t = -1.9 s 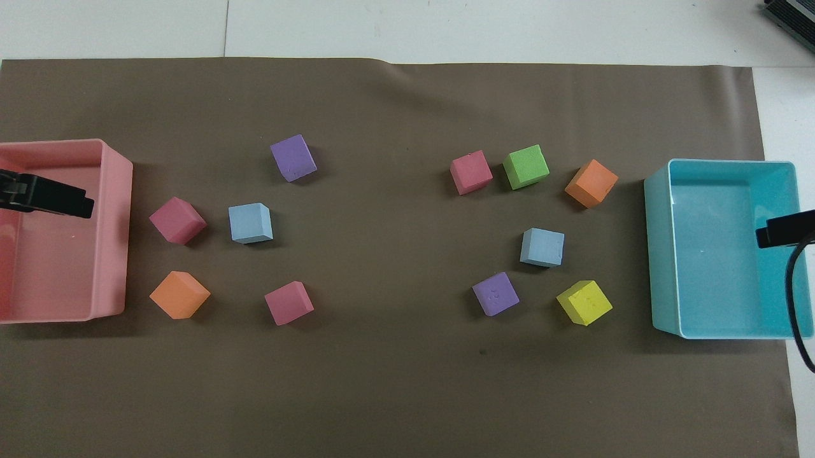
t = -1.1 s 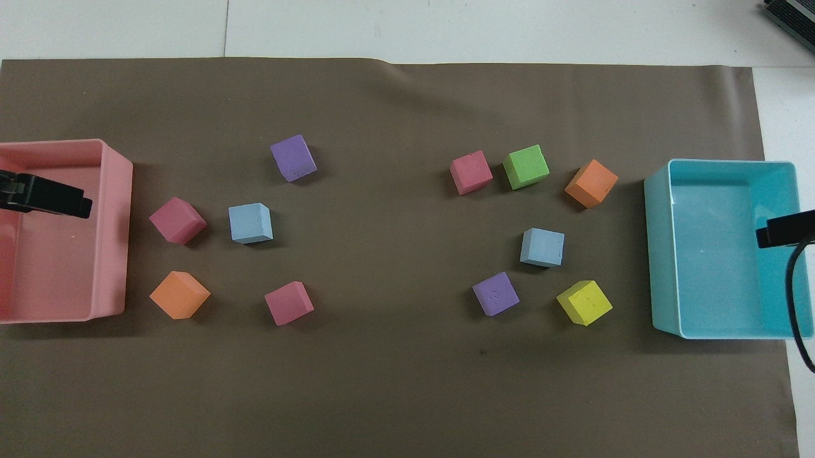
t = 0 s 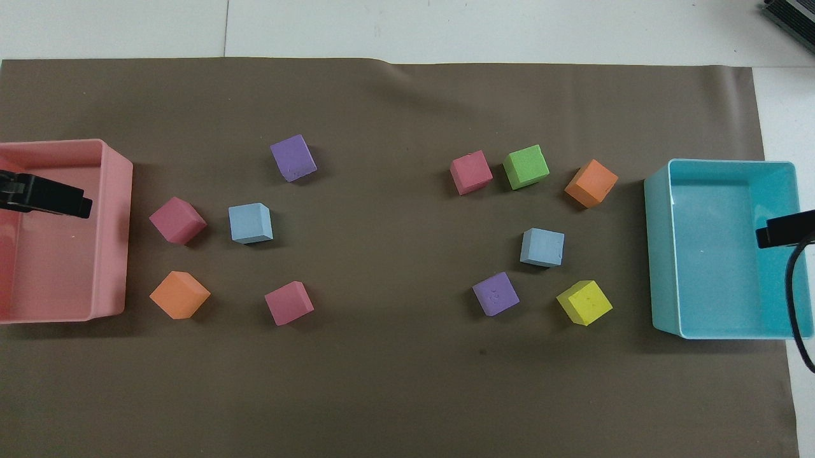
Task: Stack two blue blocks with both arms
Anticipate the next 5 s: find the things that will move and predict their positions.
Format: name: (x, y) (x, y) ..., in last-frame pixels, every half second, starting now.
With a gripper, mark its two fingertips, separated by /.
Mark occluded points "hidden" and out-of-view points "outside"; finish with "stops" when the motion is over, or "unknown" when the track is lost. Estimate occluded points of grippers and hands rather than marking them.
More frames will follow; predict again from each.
robot's right gripper: outside/(765, 237) outside/(765, 237) outside/(765, 237) outside/(765, 237) outside/(765, 237) outside/(765, 237) outside/(765, 237) outside/(768, 236) outside/(743, 235) (748, 215)/(678, 219) (686, 191)/(625, 195)

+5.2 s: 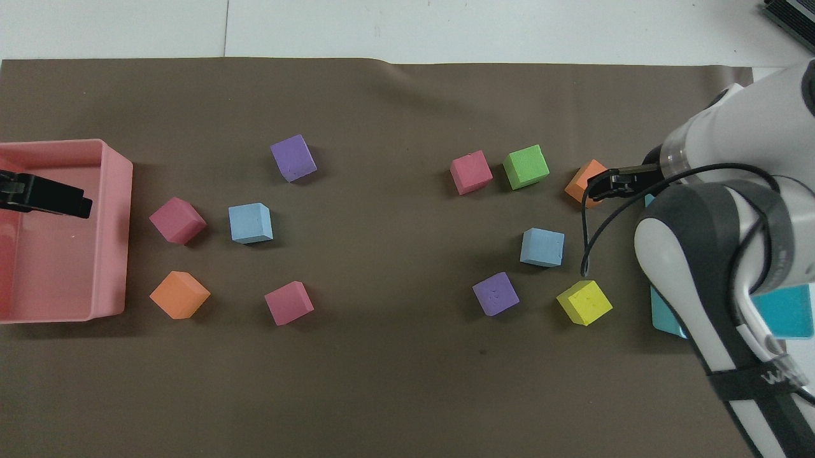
light blue block: (542, 248) (542, 248) (542, 248) (542, 248) (540, 248) (539, 247) (540, 246) (547, 243) (553, 240) (519, 237) (465, 238)
robot's right gripper: (654, 189)/(597, 193) (600, 206)/(550, 209) (588, 221)/(541, 223) (565, 229)/(520, 231) (560, 241)/(516, 243) (561, 242)/(517, 244) (555, 243)/(526, 242) (560, 234)/(530, 233) (576, 234)/(543, 233) (538, 229)/(504, 231) (465, 238)/(431, 238)

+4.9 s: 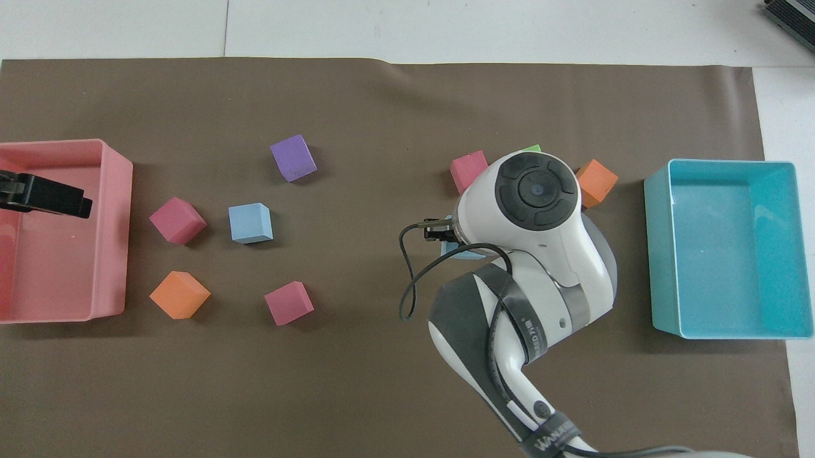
light blue block: (465, 238) hidden hidden hidden hidden hidden hidden hidden (391, 272) stops
robot's left gripper: (79, 207)/(1, 198) (79, 207)/(1, 198) (78, 207)/(0, 198) (87, 207)/(9, 197) (79, 208)/(2, 199) (85, 220)/(8, 211) (87, 212)/(10, 202) (88, 208)/(10, 198) (88, 204)/(10, 194) (127, 187)/(55, 180) (184, 186)/(121, 180)
robot's right gripper: (479, 233)/(445, 234) (411, 248)/(379, 248) (399, 251)/(369, 251) (406, 259)/(377, 260) (407, 264)/(379, 268) (404, 264)/(376, 270) (407, 265)/(379, 270) (410, 264)/(377, 269) (419, 257)/(374, 263) (421, 255)/(371, 259) (447, 230)/(404, 240)

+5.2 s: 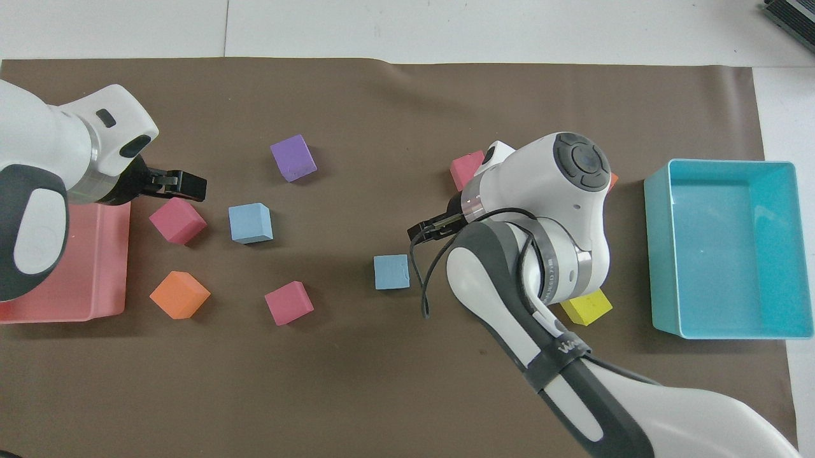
robot's left gripper: (196, 191)/(136, 188) (238, 199)/(186, 197) (257, 200)/(210, 197) (274, 205)/(228, 206) (266, 206)/(220, 207) (264, 203)/(218, 205) (261, 201)/(215, 203) (262, 206)/(217, 209) (265, 211)/(219, 212) (267, 225)/(222, 224) (264, 228)/(230, 226)
robot's right gripper: (453, 225)/(418, 237) (449, 239)/(447, 239) (445, 257)/(445, 257) (442, 267)/(441, 267) (436, 271)/(435, 271) (423, 270)/(423, 270) (424, 269)/(424, 269) (426, 270)/(426, 270) (428, 266)/(428, 266) (427, 260)/(427, 260) (427, 260)/(427, 260)

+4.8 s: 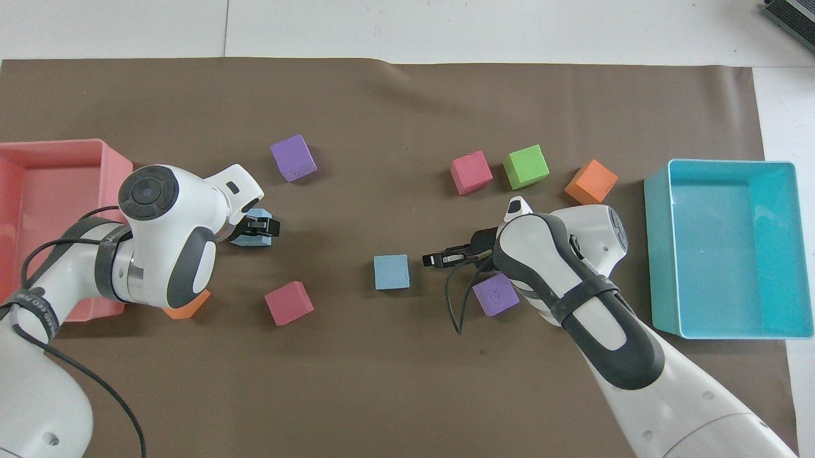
light blue block: (251, 226) (250, 225) (246, 216) (305, 227) hidden hidden hidden hidden hidden hidden hidden
robot's left gripper: (268, 228)/(224, 225) (262, 227)/(234, 225) (257, 217)/(226, 214) (316, 223)/(280, 224) (398, 243)/(367, 246) (405, 256)/(375, 260) (405, 264)/(376, 268) (406, 268)/(377, 271) stops

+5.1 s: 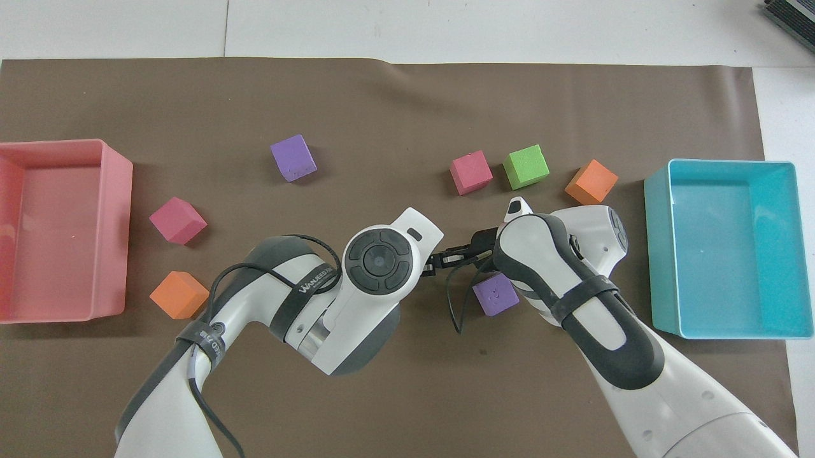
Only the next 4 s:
robot's left gripper: (411, 267)/(372, 271) (421, 257)/(371, 262) (345, 239)/(287, 240) (222, 241)/(159, 235) (116, 249)/(38, 240) (76, 239)/outside (58, 239)/outside (65, 227)/outside (85, 233)/(9, 222)
robot's right gripper: (427, 260)/(427, 260) (427, 260)/(427, 260) (435, 252)/(435, 252) (473, 230)/(453, 239) (542, 214)/(503, 223) (640, 209)/(593, 215) (734, 203)/(677, 209) (799, 214)/(731, 222) outside/(773, 242)

